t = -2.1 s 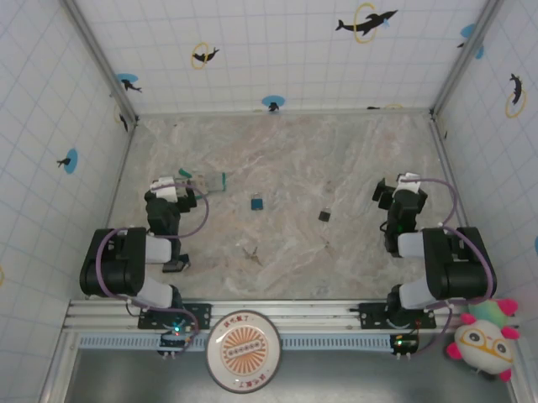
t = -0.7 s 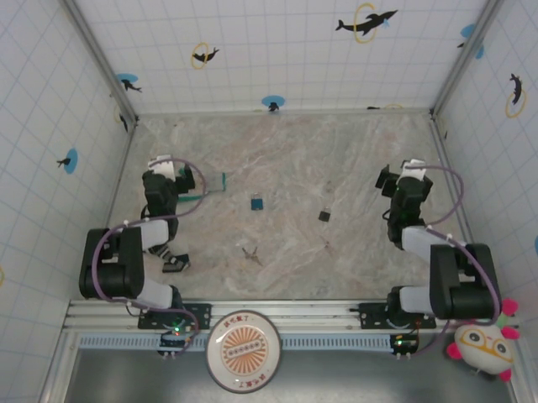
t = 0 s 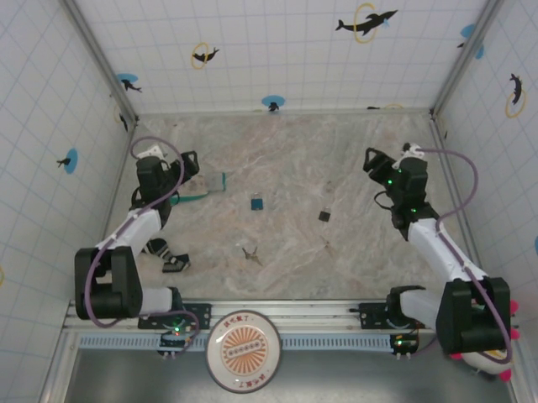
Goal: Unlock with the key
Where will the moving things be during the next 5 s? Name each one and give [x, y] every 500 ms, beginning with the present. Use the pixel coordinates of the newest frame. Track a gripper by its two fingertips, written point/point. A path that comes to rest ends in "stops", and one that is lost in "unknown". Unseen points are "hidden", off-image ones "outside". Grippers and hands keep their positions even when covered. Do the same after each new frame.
bunch of silver keys: [251, 255] [251, 255] [251, 255] [251, 255] [251, 255] [251, 255] [252, 256] [257, 246] [272, 217] [284, 192] [274, 192]
robot's left gripper: [175, 166]/[194, 153] [191, 202]/[203, 191] [197, 218]/[204, 209] [200, 222]/[207, 214] [201, 224]/[208, 215] [201, 225]/[209, 217] [202, 226]/[209, 217] [204, 225]/[211, 217] [215, 199]/[222, 193] [247, 180]/[256, 182] [263, 191]/[270, 207]
robot's right gripper: [371, 150]/[388, 161] [297, 192]/[310, 191] [255, 225]/[263, 220] [249, 244]/[256, 238] [246, 254]/[253, 246] [248, 257]/[254, 249] [248, 257]/[254, 250] [252, 252]/[252, 252] [271, 202]/[271, 202] [285, 187]/[285, 186] [274, 186]/[274, 186]

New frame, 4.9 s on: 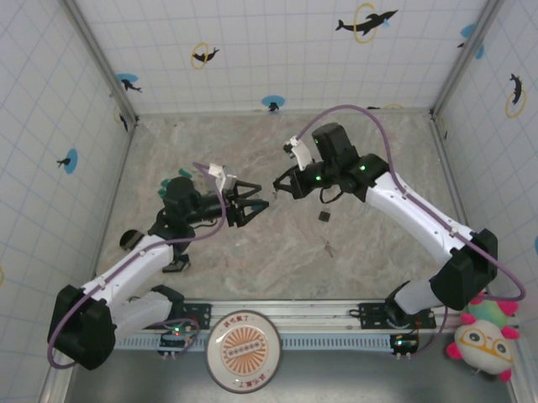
robot's left gripper: [261, 189]/[268, 204] [274, 194]/[277, 203] [275, 202]/[276, 204] [274, 204]/[275, 205] [274, 201]/[275, 204] [274, 203]/[275, 203] [270, 193]/[275, 201] [268, 188]/[276, 203] [273, 194]/[277, 204] [277, 196]/[279, 204] [277, 201]/[278, 203]

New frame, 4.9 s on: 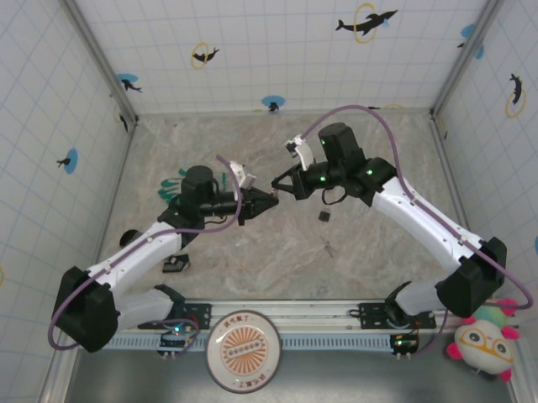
bunch of silver keys: [274, 192] [275, 193] [277, 194] [277, 194] [277, 194] [279, 197] [280, 200] [282, 203] [291, 187] hidden hidden
robot's left gripper: [277, 200]/[278, 203] [276, 203]/[277, 204] [275, 203]/[275, 204] [275, 204]/[275, 205] [274, 202]/[274, 202] [277, 198]/[277, 198] [278, 203]/[278, 204] [278, 205]/[278, 206] [274, 195]/[277, 199] [255, 164]/[264, 163] [272, 156]/[276, 151]
robot's right gripper: [273, 185]/[274, 185] [274, 186]/[274, 185] [275, 186]/[275, 186] [275, 187]/[275, 187] [280, 188]/[284, 185] [287, 179]/[295, 176] [275, 193]/[280, 189] [280, 197]/[281, 197] [286, 191]/[287, 190] [301, 172]/[302, 171] [304, 160]/[305, 159]

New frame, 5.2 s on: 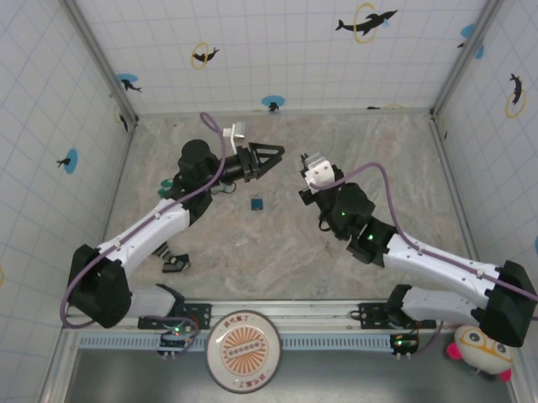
bunch of silver keys: hidden [294, 161] [293, 162] [290, 163] [289, 164] [289, 163] [285, 162] [278, 163] stops
robot's left gripper: [281, 158]/[284, 151] [291, 158]/[292, 152] [292, 159]/[293, 152] [293, 159]/[294, 153] [294, 158]/[294, 156] [293, 157]/[294, 157] [286, 151]/[287, 151] [280, 152]/[280, 152] [283, 153]/[283, 153] stops
robot's right gripper: [304, 158]/[305, 157] [294, 162]/[296, 161] [297, 159]/[298, 158] [291, 162]/[292, 162] [289, 165]/[291, 164] [288, 169]/[292, 166] [298, 169]/[311, 162] [303, 155]/[311, 157] [281, 155]/[284, 156] [281, 153]/[284, 155] [280, 158]/[282, 160]

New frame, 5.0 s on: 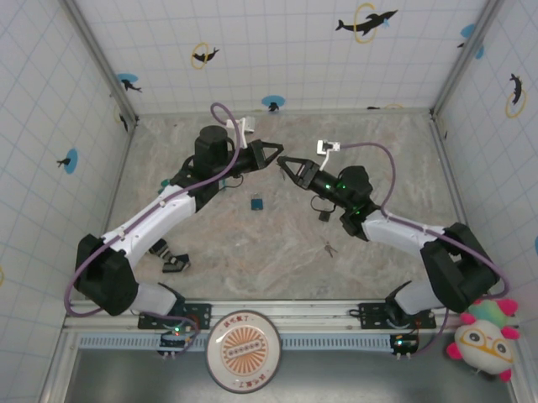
bunch of silver keys: [281, 166] [278, 167] [281, 172] [281, 178] [281, 179] [281, 177] [281, 176] [280, 175] [283, 174] [296, 176] [307, 182]
robot's left gripper: [283, 149]/[283, 149] [276, 150]/[286, 147] [258, 151]/[268, 147] [274, 169]/[279, 168] [278, 172]/[278, 172] [278, 168]/[278, 168] [277, 168]/[278, 168] [277, 166]/[278, 166] [277, 165]/[277, 165] [262, 166]/[269, 162] [250, 185]/[264, 178]
robot's right gripper: [280, 158]/[282, 160] [279, 160]/[280, 160] [282, 170]/[283, 170] [281, 179]/[282, 179] [279, 176]/[279, 176] [283, 165]/[286, 165] [279, 166]/[282, 165] [279, 171]/[281, 171] [281, 170]/[281, 170] [298, 172]/[298, 172] [311, 179]/[311, 179]

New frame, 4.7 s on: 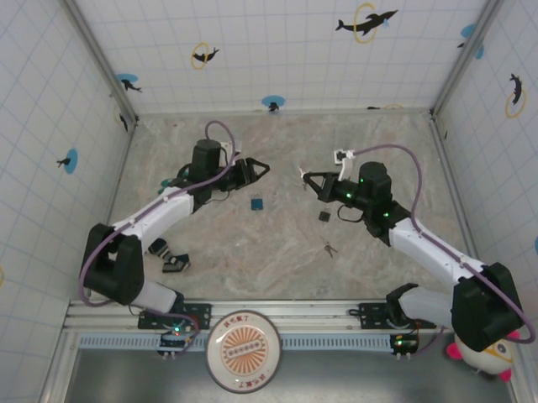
bunch of silver keys: [303, 178] [310, 184] [315, 189] [315, 190] [314, 193] [314, 194] [308, 198] [295, 203] [278, 202] [277, 199] [276, 197]
blue padlock: [256, 202] [256, 202] [256, 202] [256, 202] [256, 202] [256, 203] [260, 196] [268, 180] stops
robot's left gripper: [257, 174]/[269, 169] [247, 191]/[263, 185] [248, 202]/[263, 198] [251, 203]/[263, 201] [251, 204]/[262, 203] [251, 206]/[261, 205] [254, 202]/[263, 200] [263, 183]/[272, 179] stops
robot's right gripper: [305, 176]/[305, 176] [314, 181]/[315, 181] [316, 187]/[316, 187] [316, 188]/[316, 188] [316, 193]/[317, 193] [316, 192]/[316, 192] [313, 201]/[314, 201] [296, 202]/[296, 202] [279, 201]/[279, 201] [278, 199]/[279, 199] [278, 194]/[278, 195]

